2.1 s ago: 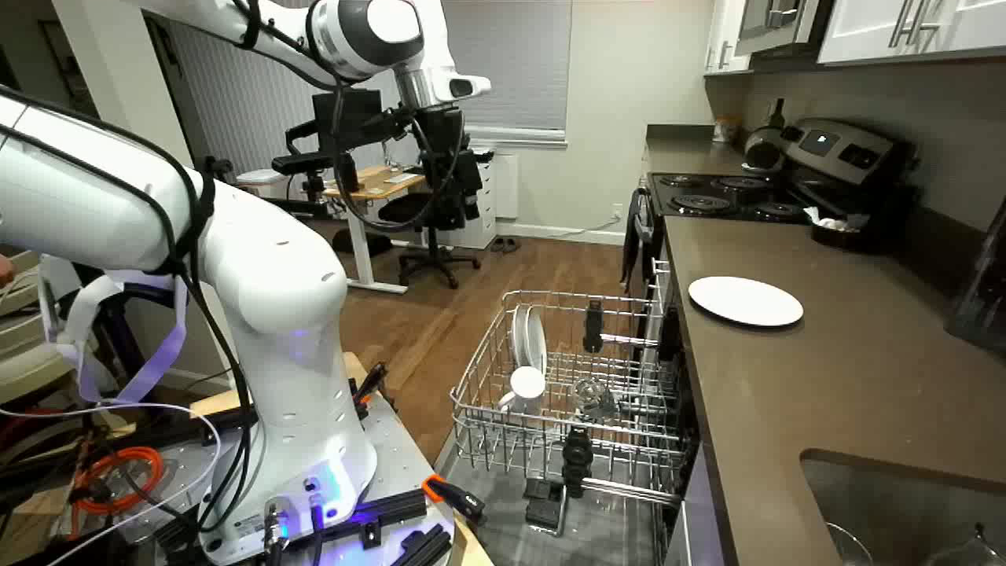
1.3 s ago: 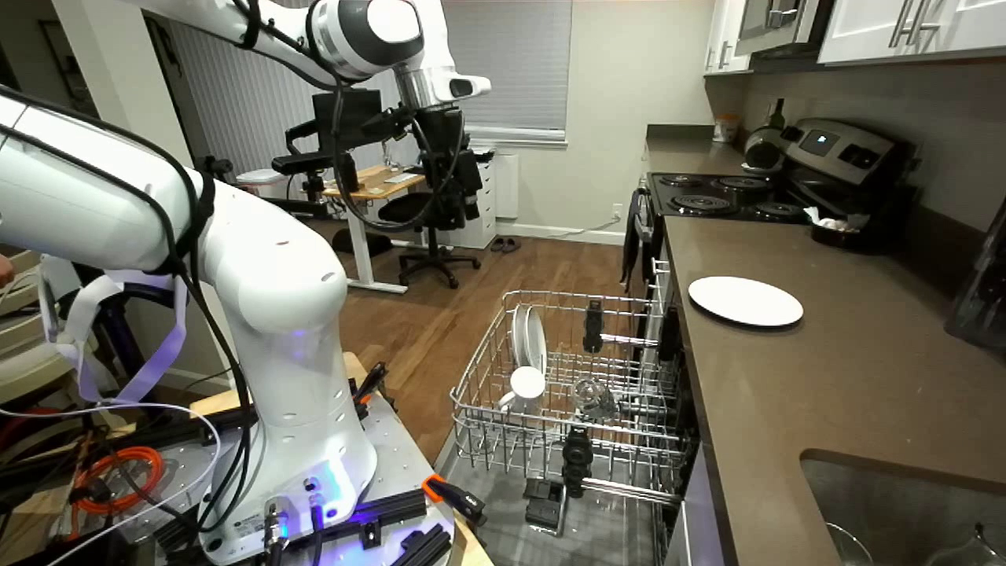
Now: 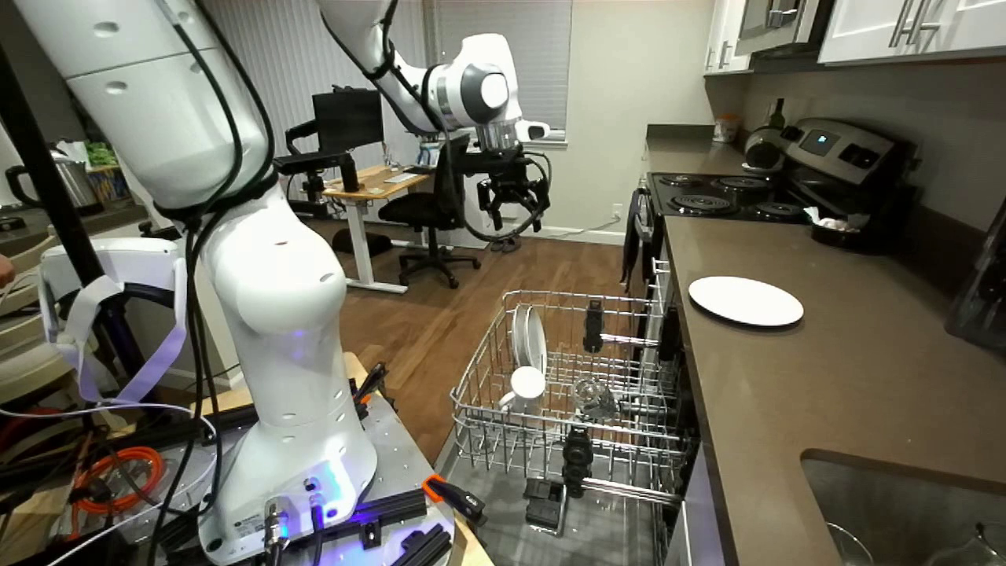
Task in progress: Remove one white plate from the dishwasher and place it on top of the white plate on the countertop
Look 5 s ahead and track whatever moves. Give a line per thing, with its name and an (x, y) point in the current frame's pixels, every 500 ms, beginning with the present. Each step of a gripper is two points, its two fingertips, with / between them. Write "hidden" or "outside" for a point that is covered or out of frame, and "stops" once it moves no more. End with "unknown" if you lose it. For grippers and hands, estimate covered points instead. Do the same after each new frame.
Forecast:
gripper: (536, 231)/(501, 230) (567, 252)/(532, 251) (557, 277)/(524, 274) (552, 300)/(519, 296) (551, 299)/(519, 294) (553, 304)/(522, 300) (555, 322)/(523, 316) (555, 327)/(527, 322) (544, 325)/(530, 322) (549, 328)/(527, 323) (555, 335)/(525, 326)

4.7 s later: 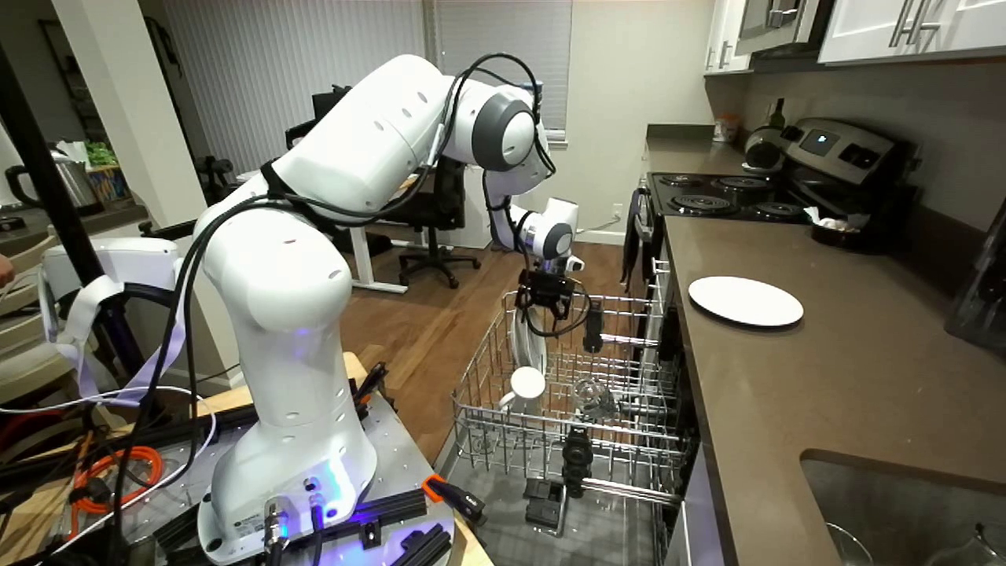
white plate: (534, 346) (535, 346) (536, 345) (540, 336) (546, 314) (562, 285) (579, 256) (614, 233) (649, 223) (684, 241) (715, 263)
gripper: (552, 331)/(524, 323) (551, 338)/(527, 331) (540, 335)/(531, 332) (544, 326)/(540, 324) (548, 306)/(543, 305) (560, 277)/(555, 277) (570, 243)/(565, 245) (605, 224)/(601, 227) (630, 211)/(626, 215) (669, 232)/(665, 236) (699, 255)/(695, 259)

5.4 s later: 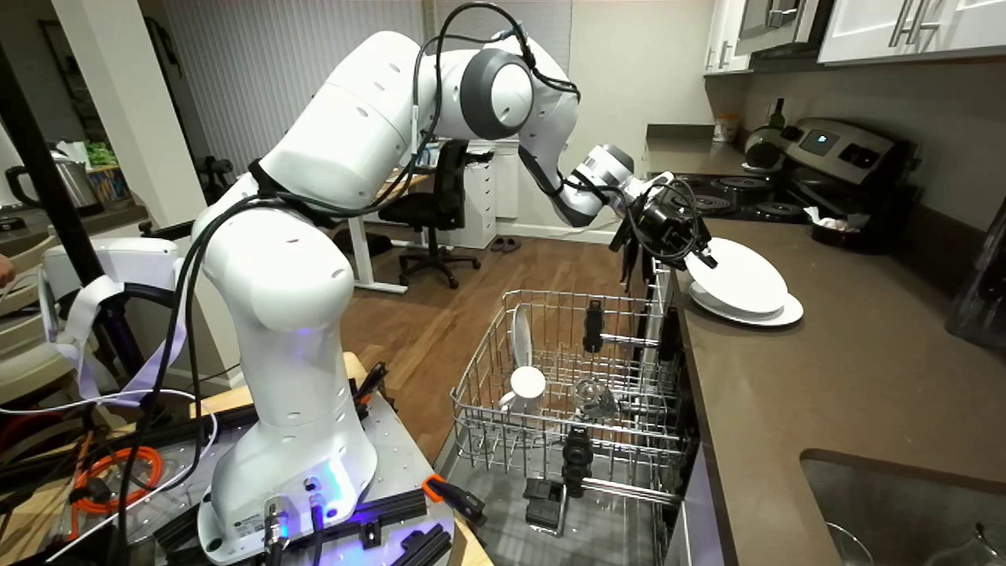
white plate: (736, 275) (747, 279) (758, 283) (757, 286) stops
gripper: (717, 266)/(713, 270) (732, 273)/(729, 277) (739, 274)/(735, 278) (742, 273)/(734, 282) (736, 276)/(726, 286) (731, 278)/(717, 289) (732, 275)/(715, 288) stops

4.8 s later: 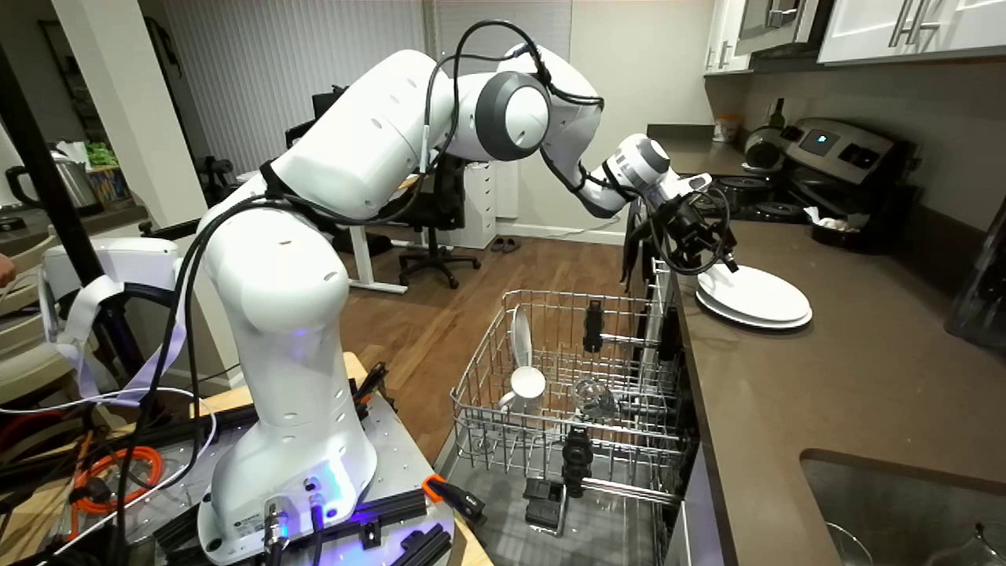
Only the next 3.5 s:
gripper: (736, 272)/(712, 285) (734, 272)/(708, 282) (734, 272)/(705, 281) (729, 270)/(698, 277) (729, 267)/(695, 274) (722, 275)/(689, 281) (716, 276)/(683, 281) (668, 250)/(635, 252)

